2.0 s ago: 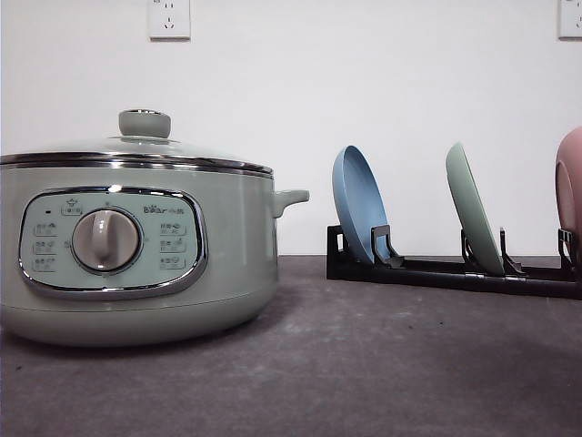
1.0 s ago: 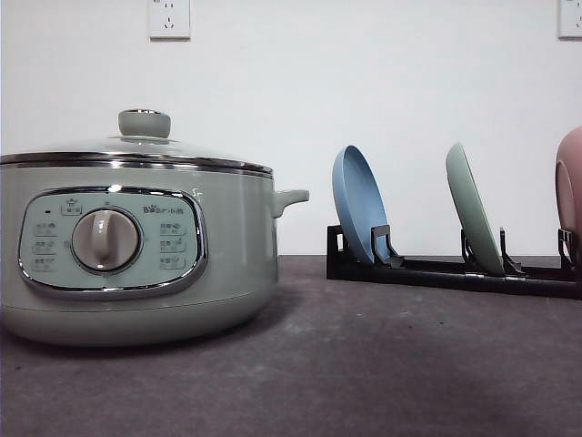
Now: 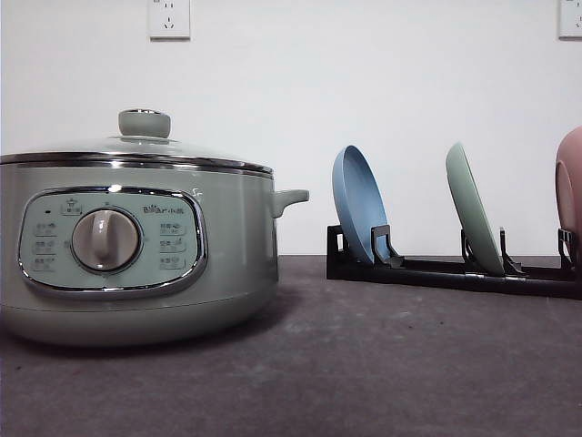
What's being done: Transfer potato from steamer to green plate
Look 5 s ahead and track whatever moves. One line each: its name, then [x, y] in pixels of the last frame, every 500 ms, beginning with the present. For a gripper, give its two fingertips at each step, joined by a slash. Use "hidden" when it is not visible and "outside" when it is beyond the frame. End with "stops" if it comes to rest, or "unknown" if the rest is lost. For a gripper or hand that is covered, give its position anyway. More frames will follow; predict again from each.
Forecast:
green plate: [475, 209] [475, 209] [475, 209] [475, 209] [475, 209] [475, 209] [475, 209] [471, 197] [467, 115] [489, 72] [483, 120]
right gripper: outside outside outside [479, 0]/[532, 28] [463, 62]/[509, 84] [445, 129]/[485, 144] [444, 159]/[464, 161] [442, 149]/[455, 147] [434, 61]/[449, 59] [439, 23]/[451, 14] [439, 98]/[450, 83]

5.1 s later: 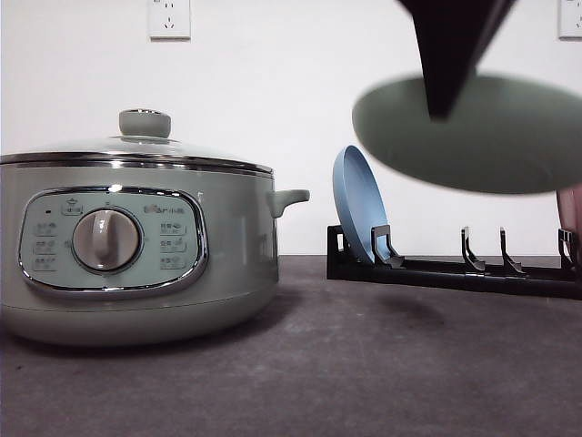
green plate: [480, 134] [476, 267] [457, 339] stops
left gripper: outside outside outside outside outside outside outside outside [103, 88]/[167, 66] [115, 123]/[179, 108] [118, 135]/[183, 123]
right gripper: [438, 118]/[450, 102] [440, 284]/[451, 262] [418, 384]/[432, 355] [406, 421]/[441, 332] [303, 141]/[354, 131] outside outside outside outside outside outside

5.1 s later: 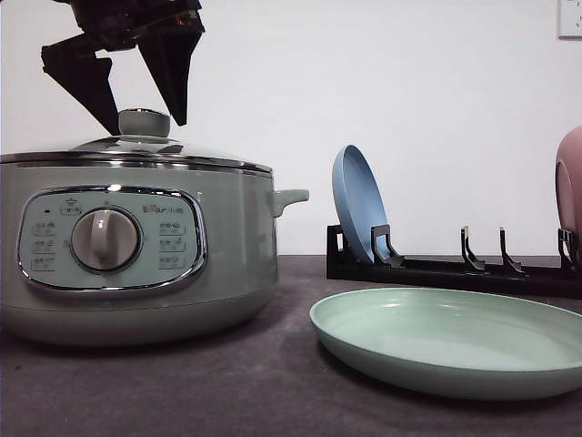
glass steamer lid: [138, 148] [138, 148] [138, 148] [129, 135] [81, 84] [16, 67] [4, 71] stops
left gripper: [118, 136]/[183, 125] [125, 133]/[173, 127] [126, 131]/[169, 127] [115, 116]/[158, 112] [60, 54]/[98, 48] [0, 29]/[17, 24] outside outside outside outside outside
right gripper: outside outside outside outside outside outside [274, 1]/[324, 21] [176, 41]/[233, 83] [113, 132]/[181, 156] [112, 179]/[177, 198] [111, 208]/[175, 224]

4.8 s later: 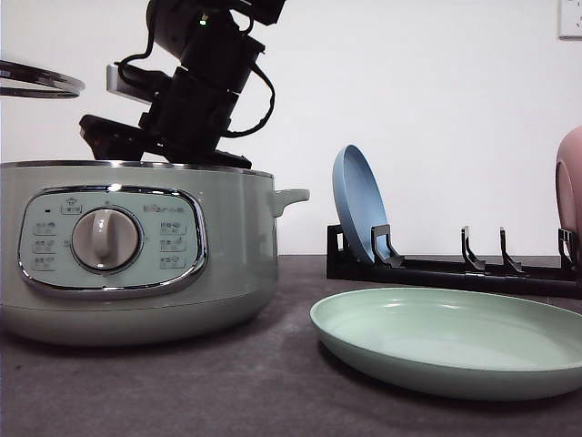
glass steamer lid: [2, 72] [2, 72] [2, 72] [2, 72] [7, 70] [22, 63] [41, 55] [48, 53] [51, 53] [82, 73] [119, 98]
orange-brown potato: hidden hidden hidden hidden [298, 22] [359, 102] [435, 202] [464, 274] [467, 310] stops
left gripper: outside outside outside outside outside outside [5, 22]/[50, 17] [14, 19]/[61, 14] [19, 18]/[65, 14] [55, 40]/[101, 35] [100, 66]/[145, 62]
right gripper: [111, 208]/[175, 223] [116, 214]/[171, 226] [124, 223]/[166, 231] [145, 188]/[193, 198] [256, 40]/[305, 43] [328, 102]/[386, 100] [398, 205]/[468, 198] [425, 276]/[497, 271] [422, 308]/[508, 310] [408, 210]/[494, 224] [392, 83]/[476, 110]

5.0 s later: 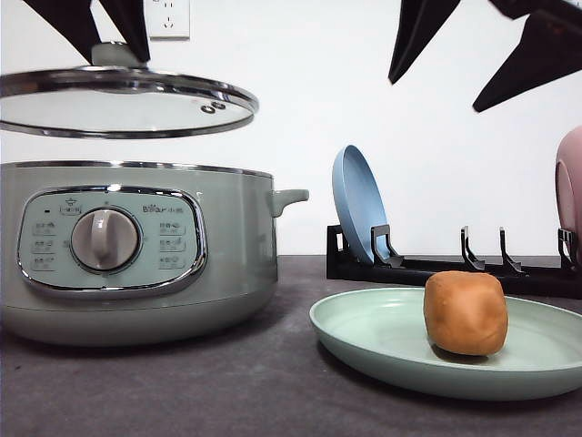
glass steamer lid: [119, 98] [141, 133] [136, 143] [138, 147] stops
left gripper: [100, 66]/[145, 62] [129, 104]/[173, 99] [125, 125]/[169, 121] [128, 131]/[171, 127] [128, 132]/[172, 128] [124, 105]/[180, 93] outside outside outside outside outside
right gripper: [392, 83]/[476, 110] [407, 76]/[492, 102] [407, 77]/[492, 103] [407, 77]/[492, 103] [409, 80]/[494, 105] [412, 85]/[495, 111] [404, 76]/[482, 122] [396, 55]/[465, 126] [387, 0]/[438, 104] stops

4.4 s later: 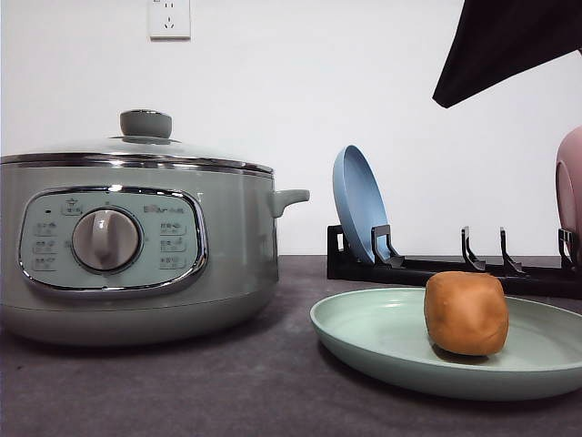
right gripper: [387, 0]/[438, 104] [387, 0]/[438, 104] [387, 0]/[438, 104] [387, 0]/[438, 104] [387, 0]/[438, 104] [387, 0]/[438, 104] [387, 0]/[438, 104] [392, 0]/[444, 90] outside outside outside

